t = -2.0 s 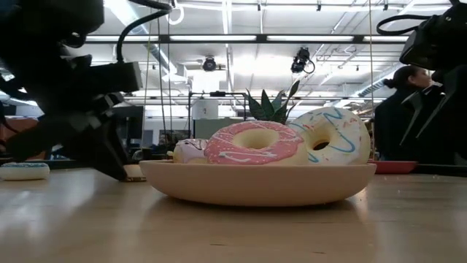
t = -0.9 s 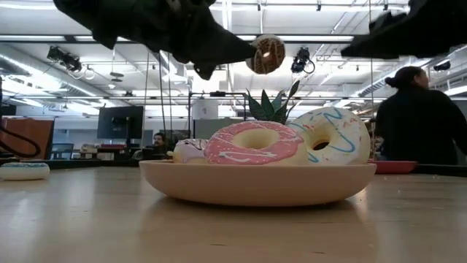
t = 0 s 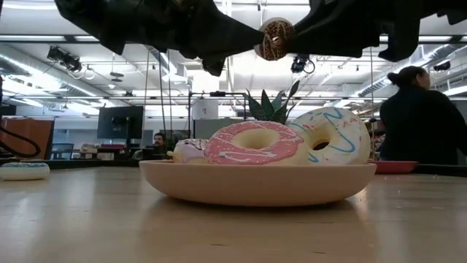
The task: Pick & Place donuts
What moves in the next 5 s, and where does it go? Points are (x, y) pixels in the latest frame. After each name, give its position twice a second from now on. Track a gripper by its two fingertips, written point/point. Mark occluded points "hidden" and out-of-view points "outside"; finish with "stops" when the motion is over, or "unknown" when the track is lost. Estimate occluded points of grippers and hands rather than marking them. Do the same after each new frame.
small chocolate donut: (275, 39) (293, 46) (361, 112) (384, 153) (381, 152) (381, 153) (380, 158) (380, 163) hidden hidden hidden
robot's left gripper: (263, 41)/(262, 41) (259, 66)/(258, 62) (211, 90)/(217, 94) (202, 35)/(207, 39) (202, 35)/(207, 39) (202, 35)/(207, 39) (202, 35)/(207, 39) (202, 35)/(207, 39) (202, 36)/(207, 39) (197, 29)/(201, 32) (195, 27)/(199, 30)
robot's right gripper: (284, 45)/(276, 41) (296, 48)/(295, 48) (364, 111)/(365, 111) (389, 156)/(390, 156) (388, 155)/(389, 155) (388, 159)/(389, 159) (379, 159)/(387, 157) (379, 155)/(384, 152) (369, 135)/(372, 132) (324, 130)/(326, 128) (314, 116)/(315, 117)

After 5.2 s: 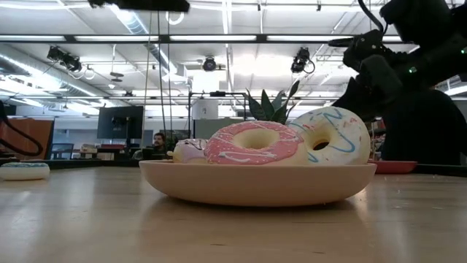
small blue-iced donut: (24, 171) (24, 171) (24, 171) (24, 171) (24, 171) (23, 171) (46, 160) (128, 117) (208, 77) (233, 77) (258, 78)
robot's left gripper: (183, 7)/(188, 8) (132, 55)/(124, 52) (17, 124)/(16, 132) (6, 106)/(19, 106) (21, 150)/(37, 147) (18, 164)/(28, 166) (24, 165)/(27, 166) (131, 122)/(131, 122) (227, 75)/(229, 74) (263, 77)/(265, 78) (261, 79)/(264, 80)
robot's right gripper: (316, 120)/(316, 122) (310, 117)/(311, 120) (311, 119)/(312, 121) (314, 124)/(314, 126) (314, 124)/(314, 126) (314, 124)/(314, 126) (314, 124)/(314, 126) (312, 95)/(309, 98) (290, 57)/(286, 68) (279, 59)/(277, 76) (276, 67)/(275, 79)

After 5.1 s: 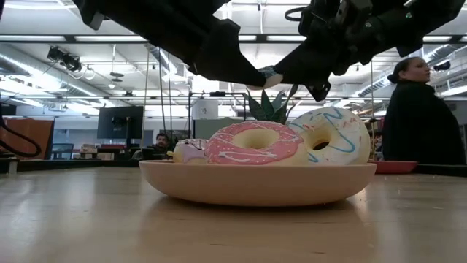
small blue-iced donut: (263, 78) (303, 105) (369, 139) (378, 147) (387, 156) (394, 163) stops
robot's left gripper: (261, 79)/(264, 80) (238, 91)/(247, 100) (222, 88)/(232, 99) stops
robot's right gripper: (274, 70)/(273, 79) (305, 95)/(305, 95) (370, 131)/(370, 131) (384, 156)/(384, 156) (391, 157)/(397, 154) (383, 142)/(390, 137) (324, 144)/(329, 143) (285, 133)/(294, 135) (269, 154)/(285, 156) (270, 159)/(286, 160) (274, 164)/(289, 165)

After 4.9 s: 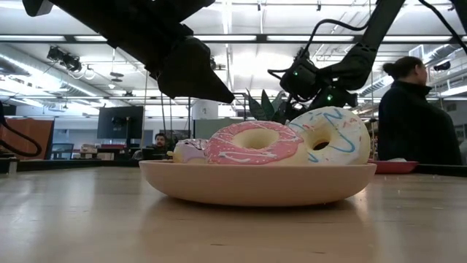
large pink-iced donut: hidden hidden hidden hidden (215, 53) (203, 72) (189, 103) (194, 122) (198, 130) (198, 133) (193, 137)
robot's left gripper: (221, 88)/(232, 98) (221, 88)/(232, 98) (221, 88)/(231, 98) (214, 86)/(222, 97) (166, 61)/(175, 64) (152, 68)/(164, 71) stops
robot's right gripper: (274, 163)/(289, 165) (278, 165)/(286, 165) (278, 150)/(280, 150) (276, 115)/(277, 115) (249, 43)/(249, 45) (194, 64)/(195, 64) (201, 83)/(203, 81) (203, 108)/(205, 107) (204, 114)/(208, 108) (208, 100)/(216, 91) (235, 55)/(236, 50)

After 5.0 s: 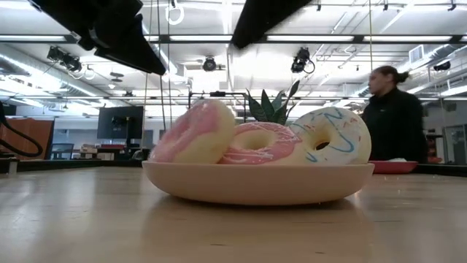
small yellow donut: hidden hidden hidden hidden hidden hidden hidden hidden (77, 123) (203, 84) (239, 88)
robot's left gripper: (153, 69)/(164, 71) (138, 78)/(144, 79) outside outside outside (11, 98)/(10, 97) outside outside (82, 109)/(82, 108) (203, 76)/(204, 76) (240, 88)/(241, 88)
robot's right gripper: (235, 55)/(236, 50) (377, 15)/(362, 8) outside outside outside outside/(450, 39) outside/(458, 44) outside/(458, 44) outside/(447, 17) (370, 59)/(368, 54) (274, 74)/(276, 77)

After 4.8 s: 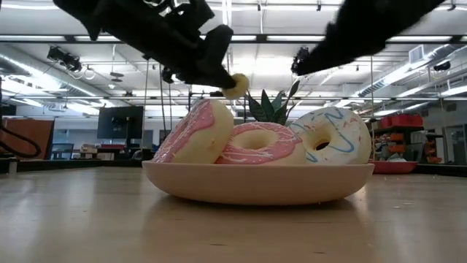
small yellow donut: (235, 87) (245, 91) (247, 85) (275, 90) (338, 115) (371, 142) (374, 156) (376, 159) stops
robot's left gripper: (230, 85)/(231, 85) (242, 89)/(243, 89) (244, 83)/(245, 83) (243, 82)/(248, 81) (229, 60)/(244, 59) (226, 57)/(241, 56) stops
robot's right gripper: (304, 70)/(302, 72) (262, 76)/(269, 85) (251, 82)/(256, 88) (258, 87)/(258, 88) (358, 100)/(358, 100) (367, 141)/(368, 141) (378, 156)/(379, 156) (379, 157)/(383, 156) (380, 150)/(393, 148) (391, 151)/(399, 150) (397, 157)/(407, 154)

